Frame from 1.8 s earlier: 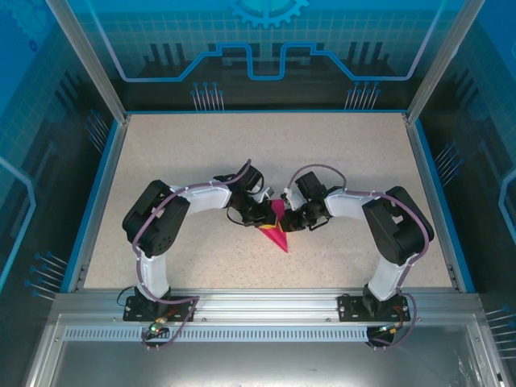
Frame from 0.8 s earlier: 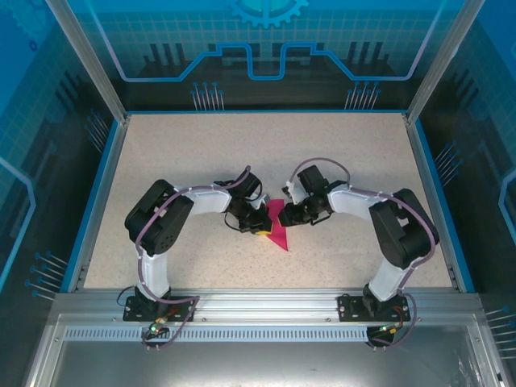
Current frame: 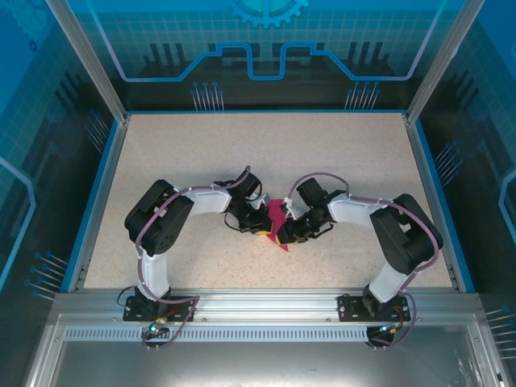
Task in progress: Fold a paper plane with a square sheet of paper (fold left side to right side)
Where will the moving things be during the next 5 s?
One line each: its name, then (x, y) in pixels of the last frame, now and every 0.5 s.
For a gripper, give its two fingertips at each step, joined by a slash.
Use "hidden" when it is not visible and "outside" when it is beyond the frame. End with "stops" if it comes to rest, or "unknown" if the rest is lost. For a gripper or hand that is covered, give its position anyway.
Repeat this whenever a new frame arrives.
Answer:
robot's left gripper: (270, 234)/(270, 234) (270, 234)/(270, 234) (270, 234)/(270, 234) (269, 229)/(271, 228) (274, 237)/(274, 237) (274, 240)/(274, 240) (266, 234)/(266, 234) (249, 224)/(249, 224) (269, 231)/(270, 231) stops

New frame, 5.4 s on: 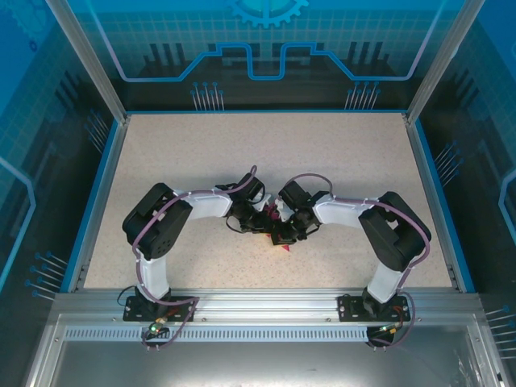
robot's left gripper: (271, 233)/(271, 233) (271, 233)/(271, 233) (271, 233)/(271, 233) (271, 233)/(271, 233) (272, 233)/(272, 233) (268, 222)/(274, 222) (251, 230)/(261, 226) (259, 228)/(267, 224) stops
robot's right gripper: (274, 244)/(274, 244) (276, 242)/(276, 242) (279, 242)/(279, 242) (286, 246)/(286, 246) (293, 250)/(293, 250) (293, 240)/(298, 240) (279, 225)/(287, 224) (282, 223)/(290, 221) (283, 222)/(291, 221) (284, 224)/(284, 224) (286, 223)/(286, 223)

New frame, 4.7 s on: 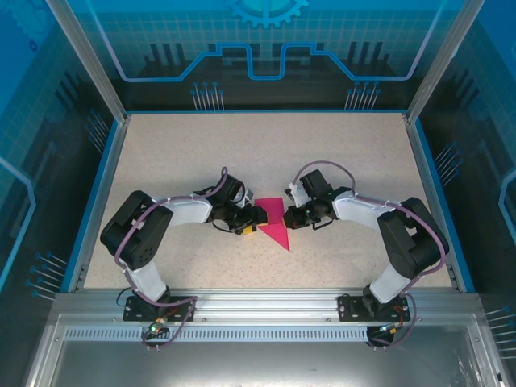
robot's left gripper: (256, 230)/(267, 224) (259, 231)/(267, 226) (263, 225)/(270, 221) (265, 221)/(272, 216) (268, 221)/(274, 216) (269, 219)/(275, 214) (265, 221)/(274, 215) (259, 214)/(269, 206) (249, 225)/(257, 219) (259, 230)/(267, 225) (265, 227)/(274, 223)
robot's right gripper: (285, 223)/(285, 223) (286, 223)/(286, 223) (289, 217)/(296, 215) (284, 244)/(291, 237) (280, 243)/(288, 235) (277, 243)/(284, 236) (281, 243)/(283, 241) (283, 244)/(283, 244) stops

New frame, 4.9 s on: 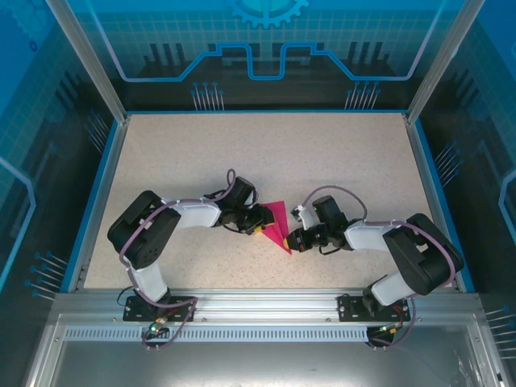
robot's right gripper: (285, 243)/(285, 243) (286, 243)/(286, 243) (286, 241)/(289, 240) (281, 230)/(287, 229) (284, 230)/(284, 230) (287, 228)/(287, 228) stops

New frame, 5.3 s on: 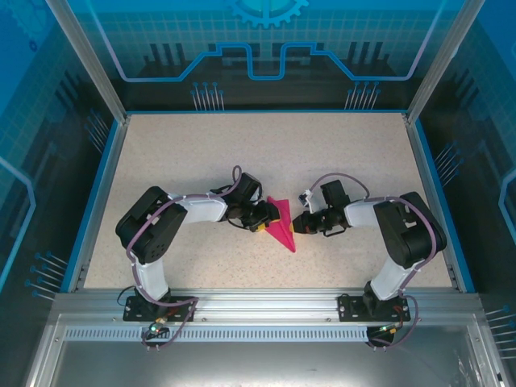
robot's left gripper: (268, 226)/(278, 221) (270, 220)/(278, 216) (285, 216)/(291, 214) (282, 220)/(288, 218) stops
robot's right gripper: (291, 229)/(291, 229) (291, 229)/(291, 229) (291, 229)/(291, 229) (291, 229)/(291, 229) (292, 223)/(295, 223) (289, 237)/(291, 237) (287, 245)/(289, 245) (288, 247)/(290, 248) (288, 249)/(290, 249) (286, 235)/(286, 235) (287, 240)/(287, 240)

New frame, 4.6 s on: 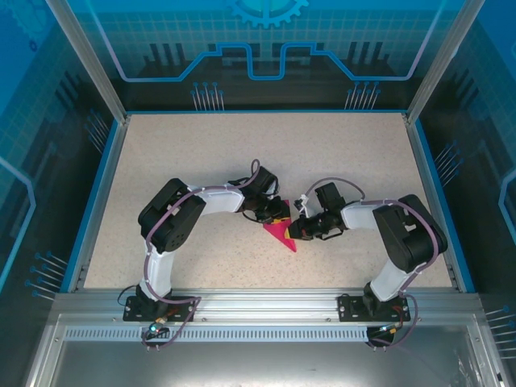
robot's left gripper: (282, 220)/(288, 218) (283, 220)/(288, 218) (282, 221)/(287, 219) (281, 222)/(287, 220) (281, 223)/(287, 220) (282, 223)/(287, 220) (282, 215)/(289, 213) (288, 230)/(292, 229) (288, 232)/(291, 232) (285, 228)/(288, 228) (279, 214)/(281, 214)
robot's right gripper: (286, 236)/(286, 236) (288, 240)/(288, 240) (288, 243)/(288, 243) (290, 249)/(290, 249) (295, 254)/(295, 254) (292, 246)/(292, 246) stops

